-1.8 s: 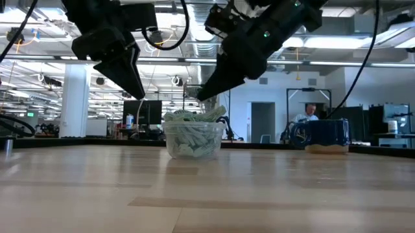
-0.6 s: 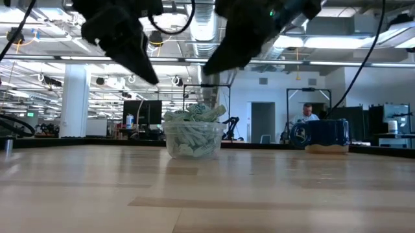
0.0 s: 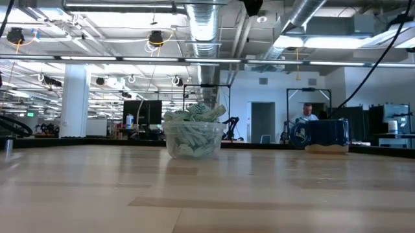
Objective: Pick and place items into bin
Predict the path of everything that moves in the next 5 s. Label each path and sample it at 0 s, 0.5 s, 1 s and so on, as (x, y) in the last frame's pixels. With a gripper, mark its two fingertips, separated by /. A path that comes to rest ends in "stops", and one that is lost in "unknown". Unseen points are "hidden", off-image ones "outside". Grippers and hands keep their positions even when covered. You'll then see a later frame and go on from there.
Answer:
robot's left gripper: outside outside outside (88, 19)/(88, 19) (92, 14)/(92, 14) (177, 24)/(177, 24) (183, 19)/(183, 19) outside outside outside outside
robot's right gripper: outside outside (275, 30)/(275, 30) (338, 11)/(338, 11) (337, 13)/(337, 13) (268, 31)/(268, 31) (242, 47)/(242, 47) (281, 12)/(281, 12) outside outside outside

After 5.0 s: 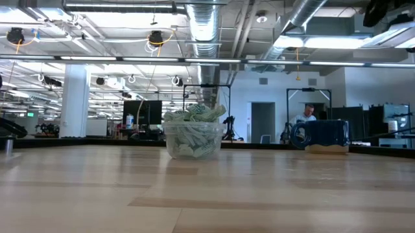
robot's left gripper: outside outside outside (101, 4)/(101, 4) (108, 45)/(108, 45) (106, 57)/(106, 57) stops
robot's right gripper: outside outside outside outside (342, 45)/(342, 45) stops

